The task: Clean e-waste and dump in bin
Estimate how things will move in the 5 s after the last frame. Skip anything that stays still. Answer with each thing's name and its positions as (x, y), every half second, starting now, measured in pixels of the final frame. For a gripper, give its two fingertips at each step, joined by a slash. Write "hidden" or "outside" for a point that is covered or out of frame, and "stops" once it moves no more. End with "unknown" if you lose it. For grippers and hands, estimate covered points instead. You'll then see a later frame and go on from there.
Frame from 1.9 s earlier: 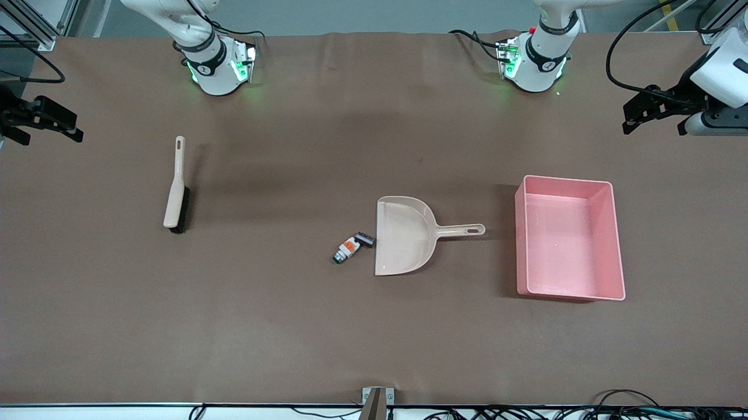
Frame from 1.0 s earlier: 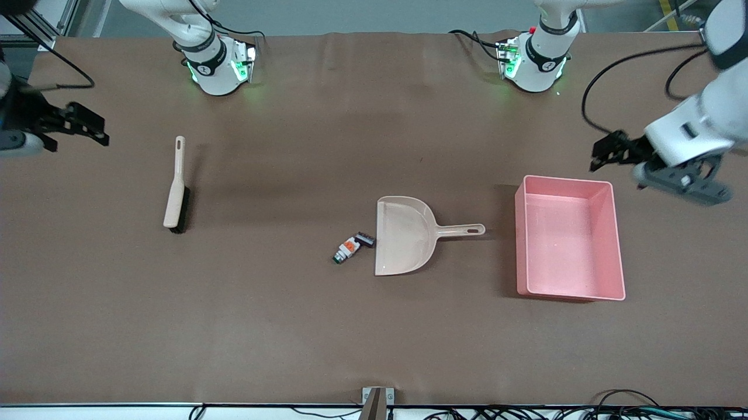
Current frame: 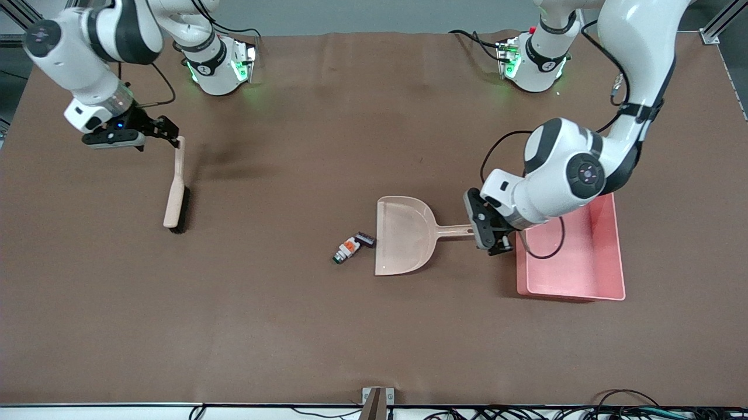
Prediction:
hand brush with black bristles: (178, 190) (178, 190) (178, 190) (178, 190) (178, 190) (180, 190) (200, 198) (222, 206) (261, 213) (301, 220) (340, 226)
robot's left gripper: (472, 217)/(482, 246) (448, 221)/(451, 246) (444, 224)/(446, 247) (443, 224)/(444, 244) (442, 229)/(443, 240) (444, 231)/(444, 242) (450, 231)/(450, 242) (444, 230)/(444, 241) stops
robot's right gripper: (141, 148)/(173, 145) (157, 160)/(187, 159) (167, 161)/(192, 160) (172, 163)/(188, 162) (175, 164)/(188, 163) (179, 165)/(186, 164) (183, 174)/(192, 174) (223, 178)/(231, 178) (302, 180)/(311, 181) (324, 184)/(332, 185) (336, 193)/(345, 193)

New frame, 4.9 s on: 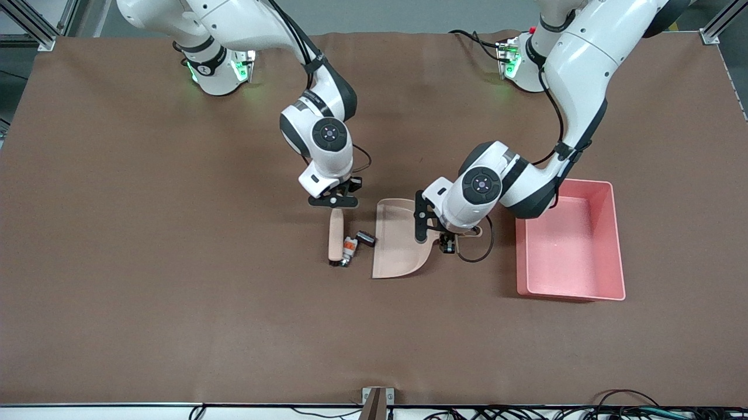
hand brush with black bristles: (337, 226) (370, 222) (393, 209) (375, 212) (315, 218) (220, 215) (167, 198) (178, 195) (183, 193) stops
beige dustpan: (410, 237) (410, 237) (410, 238) (408, 245) (398, 254) (385, 252) (396, 264) (438, 280) (485, 288) (540, 281) (590, 261)
white, orange and green push-button switch: (349, 251) (380, 251) (408, 246) (406, 252) (396, 262) (384, 261) (396, 271) (439, 285) (487, 291) (543, 284) (592, 268)
dark cylindrical capacitor: (366, 238) (382, 226) (407, 219) (395, 226) (380, 235) (390, 237) (401, 245) (438, 257) (481, 261) (536, 255) (579, 238)
robot's left gripper: (440, 230)/(440, 241) (440, 230)/(440, 241) (440, 231)/(441, 242) (439, 239)/(440, 250) (429, 247)/(430, 258) (418, 246)/(418, 257) (432, 255)/(433, 267) (470, 264)/(474, 277) (522, 272)/(528, 285) (584, 261)/(590, 274) (631, 248)/(634, 261)
robot's right gripper: (334, 193)/(342, 193) (365, 188)/(373, 188) (383, 174)/(391, 172) (365, 178)/(373, 176) (310, 188)/(319, 187) (220, 182)/(229, 183) (169, 168)/(177, 169) (182, 164)/(189, 165) (175, 165)/(194, 166) (156, 177)/(179, 179) (122, 177)/(152, 178)

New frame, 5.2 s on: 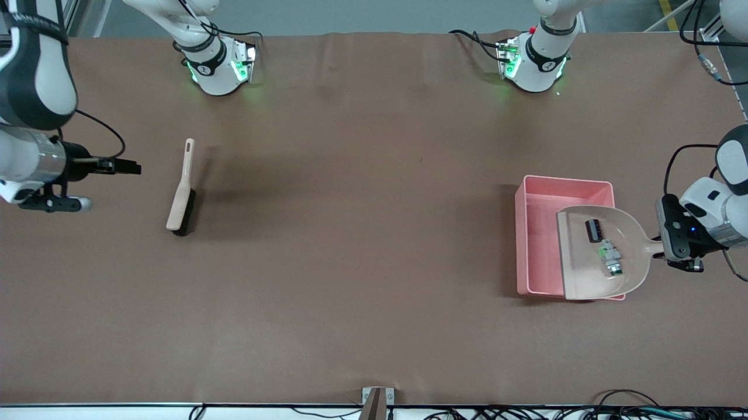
beige dustpan: (610, 251) (612, 247) (615, 244) (608, 246) (560, 250) (491, 250) (447, 246) (423, 240) (415, 231) (410, 224) (409, 222)
white, orange and green push-button switch: (611, 259) (588, 258) (564, 257) (542, 259) hidden (542, 259) stops
dark cylindrical capacitor: (594, 230) (562, 240) (531, 249) (528, 250) hidden hidden (528, 250) stops
robot's left gripper: (654, 244)/(657, 257) (662, 238)/(664, 252) (660, 234)/(663, 248) (665, 233)/(668, 247) (601, 234)/(606, 248) (527, 227)/(532, 240) (485, 228)/(489, 241) (455, 225)/(458, 237) (447, 217)/(449, 228) (441, 214)/(442, 224) (440, 213)/(441, 224)
robot's right gripper: (105, 169)/(140, 170) (54, 158)/(98, 158) (15, 163)/(65, 160) (35, 153)/(85, 153) (30, 152)/(81, 153) (23, 152)/(74, 154) (24, 151)/(75, 153) (24, 151)/(74, 152) (24, 151)/(74, 153) (17, 150)/(67, 153) (17, 150)/(68, 153)

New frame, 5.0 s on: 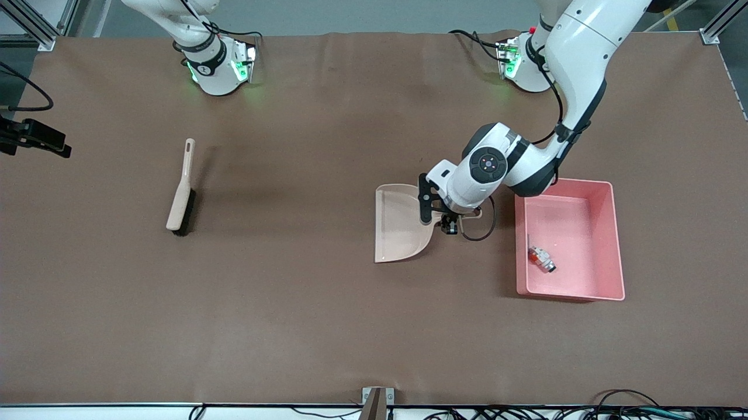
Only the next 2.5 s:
robot's left gripper: (440, 213)/(441, 224) (438, 213)/(439, 226) (447, 225)/(458, 255) (469, 230)/(500, 255) (523, 212)/(564, 227) (600, 175)/(649, 184)

